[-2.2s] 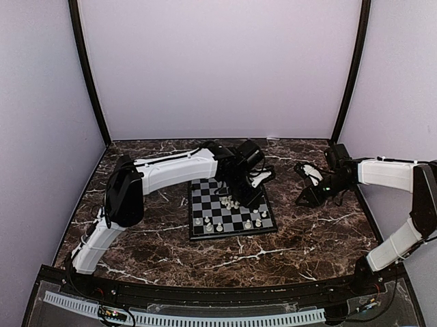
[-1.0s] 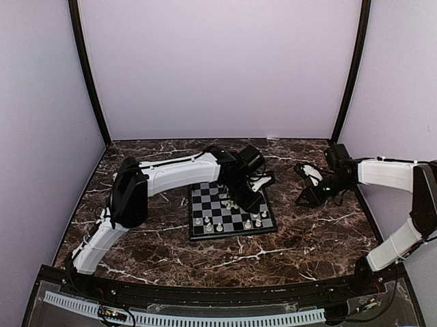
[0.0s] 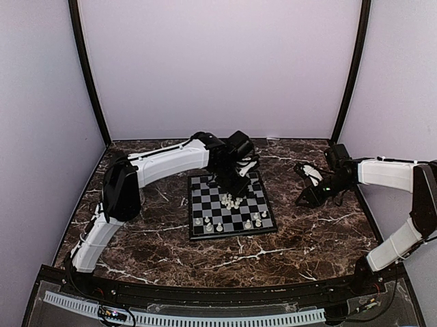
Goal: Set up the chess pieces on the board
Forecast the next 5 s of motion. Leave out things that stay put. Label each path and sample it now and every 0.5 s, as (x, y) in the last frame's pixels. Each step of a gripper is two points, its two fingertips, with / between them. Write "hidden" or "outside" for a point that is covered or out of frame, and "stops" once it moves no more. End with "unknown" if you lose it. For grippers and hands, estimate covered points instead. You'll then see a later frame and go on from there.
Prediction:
tall white chess piece: (229, 198) (229, 198) (229, 198) (229, 198) (229, 198) (227, 197) (225, 192) (230, 196) (239, 212) (239, 219) (239, 223)
left gripper: (238, 198)/(246, 196) (225, 187)/(232, 185) (225, 192)/(232, 189) (226, 195)/(232, 193) (227, 197)/(232, 195) (226, 196)/(230, 194) (223, 191)/(227, 190) (228, 196)/(232, 194) (237, 212)/(241, 210) (237, 218)/(241, 216) (236, 222)/(240, 220)

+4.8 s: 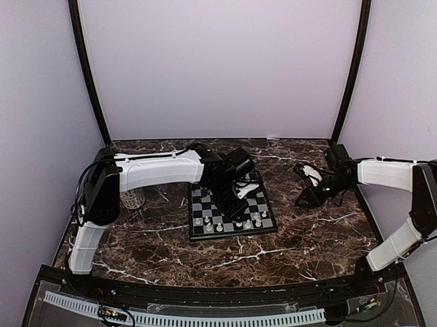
white rook: hidden hidden hidden (221, 204) (221, 204) (220, 203) (218, 203) (212, 204) (202, 220) (200, 226) (200, 227)
left gripper: (236, 221)/(240, 219) (236, 223)/(240, 221) (239, 220)/(246, 217) (217, 186)/(225, 184) (216, 197)/(224, 195) (217, 201)/(222, 200) (216, 201)/(220, 200) (210, 202)/(214, 200) (200, 219)/(204, 218) (198, 224)/(202, 223) (197, 225)/(202, 224)

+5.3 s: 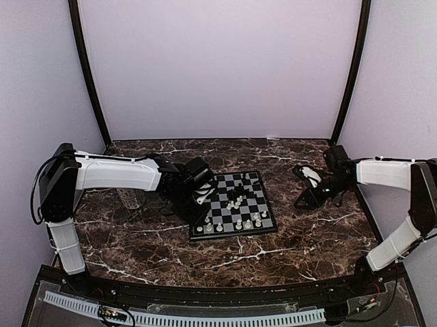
tall white chess piece: hidden hidden (208, 209) (207, 210) (205, 210) (206, 210) (209, 211) (209, 211) (209, 211) (210, 208) (222, 190)
left gripper: (197, 226)/(201, 225) (198, 217)/(204, 215) (198, 204)/(206, 203) (201, 209)/(211, 208) (199, 210)/(209, 209) (201, 203)/(211, 202) (204, 195)/(213, 193) (204, 202)/(212, 199) (204, 212)/(210, 208) (206, 210)/(210, 207) (216, 195)/(219, 191)
right gripper: (294, 205)/(300, 208) (294, 205)/(300, 208) (294, 205)/(300, 208) (294, 204)/(300, 207) (294, 204)/(300, 207) (293, 193)/(299, 197) (286, 180)/(293, 184) (273, 182)/(282, 185) (272, 187)/(281, 191) (271, 187)/(280, 191) (263, 172)/(271, 175)

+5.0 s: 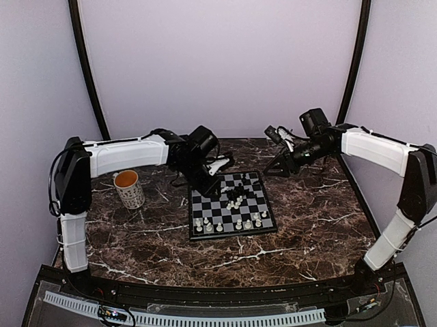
tall white chess piece: (222, 190) (233, 183) (241, 177) (241, 177) (241, 178) (238, 194) (233, 210) (230, 224) stops
left gripper: (216, 195)/(219, 191) (227, 188)/(231, 184) (236, 183)/(239, 179) (236, 183)/(239, 179) (235, 184)/(239, 179) (207, 185)/(213, 178) (193, 180)/(202, 171) (183, 176)/(193, 166) (184, 177)/(194, 166) (186, 179)/(195, 169) (188, 181)/(198, 171)
right gripper: (263, 172)/(270, 175) (252, 170)/(258, 174) (244, 169)/(248, 172) (243, 170)/(246, 173) (242, 173)/(244, 175) (239, 189)/(242, 191) (233, 207)/(236, 208) (228, 221)/(232, 222) (228, 223)/(233, 224) (228, 225)/(234, 226) (230, 222)/(237, 223)

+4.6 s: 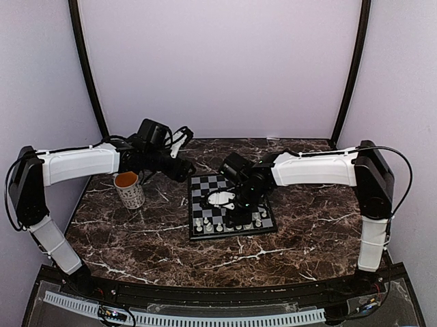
white pawn: hidden hidden (229, 206) (229, 206) (229, 206) (227, 206) (218, 210) (215, 216) stops
left gripper: (186, 180)/(195, 170) (190, 181)/(199, 172) (205, 192)/(213, 186) (222, 204)/(229, 201) (226, 206)/(231, 204) (225, 205)/(229, 203) (216, 209)/(220, 207) (213, 215)/(217, 213) (214, 216)/(219, 214) (214, 218)/(219, 217) (220, 212)/(226, 209)
right gripper: (227, 225)/(234, 226) (233, 214)/(241, 216) (252, 198)/(259, 202) (268, 194)/(274, 199) (272, 189)/(279, 193) stops

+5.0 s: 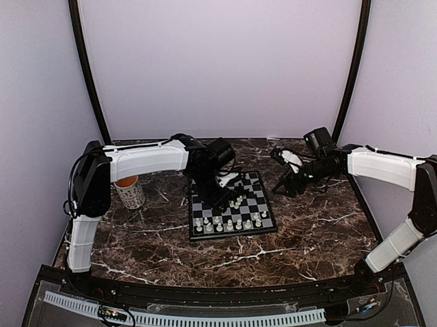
white pawn: (232, 204) (232, 204) (232, 204) (231, 204) (229, 206) (227, 208) (228, 212) (226, 216) stops
left gripper: (220, 212)/(226, 209) (230, 200)/(236, 196) (230, 200)/(236, 198) (229, 203)/(234, 201) (227, 205)/(231, 203) (225, 207)/(229, 206) (226, 212)/(230, 210) (224, 215)/(228, 214) (226, 213)/(231, 210) (230, 205)/(237, 202) (234, 201)/(240, 199)

